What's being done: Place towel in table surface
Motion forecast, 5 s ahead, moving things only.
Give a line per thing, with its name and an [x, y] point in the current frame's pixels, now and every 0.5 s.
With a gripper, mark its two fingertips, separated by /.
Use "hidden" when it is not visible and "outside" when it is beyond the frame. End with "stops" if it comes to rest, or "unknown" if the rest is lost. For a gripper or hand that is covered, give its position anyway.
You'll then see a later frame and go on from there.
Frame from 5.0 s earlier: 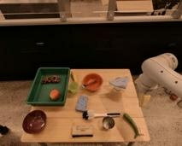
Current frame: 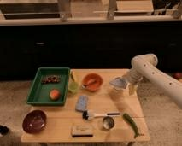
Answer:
light blue folded towel: [119, 82] [120, 81] [120, 80] [120, 79] [121, 78] [121, 77] [121, 77] [120, 81] [120, 82] stops
robot's right gripper: [131, 95]/[124, 79] [130, 95]/[123, 80] [128, 95]/[121, 79] [128, 95]/[120, 80] [128, 95]/[120, 80] [128, 95]/[120, 80] [129, 95]/[121, 81] [128, 95]/[119, 81] [128, 95]/[118, 80] [129, 94]/[119, 79] [130, 92]/[120, 80]

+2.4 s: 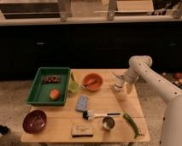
light blue folded towel: [121, 77] [122, 77] [119, 80] [120, 82] [121, 83] [121, 83] [120, 84] [119, 86] [118, 87] [117, 89] [116, 90]
robot's right gripper: [128, 94]/[120, 80] [129, 95]/[121, 81] [128, 95]/[119, 81] [128, 95]/[118, 81] [129, 94]/[119, 80] [130, 93]/[119, 79] [127, 88]/[123, 83] [125, 85]/[124, 84] [125, 84]/[124, 83] [125, 85]/[124, 84] [123, 86]/[122, 85]

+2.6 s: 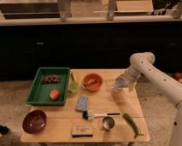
light blue folded towel: [121, 83] [120, 84] [119, 86] [118, 87] [117, 89] [115, 91] [114, 92] [113, 94] [112, 95] [111, 97] [110, 99]
robot's right gripper: [130, 92]/[120, 80] [127, 87]/[123, 83] [125, 85]/[124, 84] [125, 84]/[124, 83] [124, 85]/[124, 85] [123, 87]/[122, 86] [121, 89]/[120, 88] [119, 91]/[118, 91] [117, 95]/[116, 94] [116, 97]/[115, 96] [116, 98]/[115, 98]

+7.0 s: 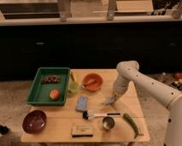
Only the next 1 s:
light blue folded towel: [110, 101] [110, 101] [111, 104]
robot's right gripper: [116, 102]/[113, 100] [119, 105]/[109, 98] [122, 106]/[107, 96]

